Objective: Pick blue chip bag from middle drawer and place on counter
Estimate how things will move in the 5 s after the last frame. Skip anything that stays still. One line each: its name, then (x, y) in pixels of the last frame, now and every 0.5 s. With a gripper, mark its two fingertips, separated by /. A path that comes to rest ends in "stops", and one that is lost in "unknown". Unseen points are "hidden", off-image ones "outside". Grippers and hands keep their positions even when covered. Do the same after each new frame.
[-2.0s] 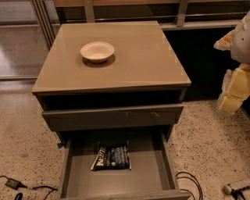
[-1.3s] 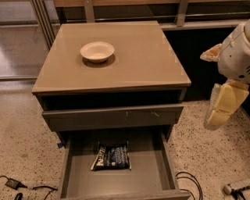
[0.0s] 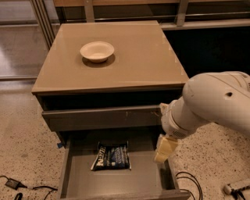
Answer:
robot gripper: (160, 105)/(157, 162) (161, 105)/(157, 163) (154, 112)/(150, 168) (146, 123)/(142, 176) (139, 131)/(133, 180) (134, 132)/(127, 177) (129, 132)/(122, 175) (130, 132)/(123, 174) (126, 131)/(121, 172) (122, 131)/(120, 171) (119, 132)/(118, 171)

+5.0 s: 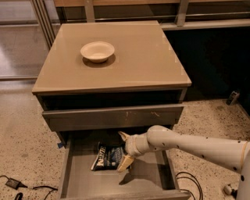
blue chip bag: (112, 157) (112, 157) (112, 157) (112, 157) (111, 157) (111, 158) (109, 159) (109, 159) (107, 159) (109, 164) (114, 158)
robot gripper: (119, 132)/(118, 171) (119, 136)/(119, 175) (120, 140)/(119, 178) (119, 142)/(118, 180) (117, 141)/(116, 180) (116, 145)/(115, 176) (114, 150)/(113, 168) (113, 152)/(112, 166) (112, 152)/(111, 164) (114, 156)/(112, 168) (119, 151)/(118, 163)

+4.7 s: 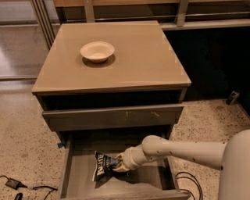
blue chip bag: (110, 165) (116, 155) (120, 150) (123, 147) (126, 145) (121, 132) (117, 119) (113, 98) (120, 73) (126, 60) (129, 54)
robot gripper: (115, 158)/(113, 170) (121, 148)/(120, 160) (126, 142)/(125, 155) (129, 139)/(128, 153) (132, 136)/(132, 150) (127, 122)/(129, 137) (123, 108)/(126, 124) (120, 86)/(123, 103) (128, 62)/(127, 80) (135, 51)/(131, 68) (138, 47)/(134, 63)

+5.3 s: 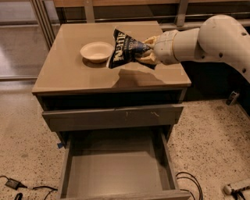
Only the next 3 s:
blue chip bag: (132, 50) (136, 49) (138, 53) (139, 58) stops
robot gripper: (142, 43)/(137, 59) (147, 42)/(141, 58) (149, 45)/(142, 61) (149, 49)/(143, 65) (149, 50)/(142, 68) (148, 49)/(141, 71) (148, 48)/(141, 74)

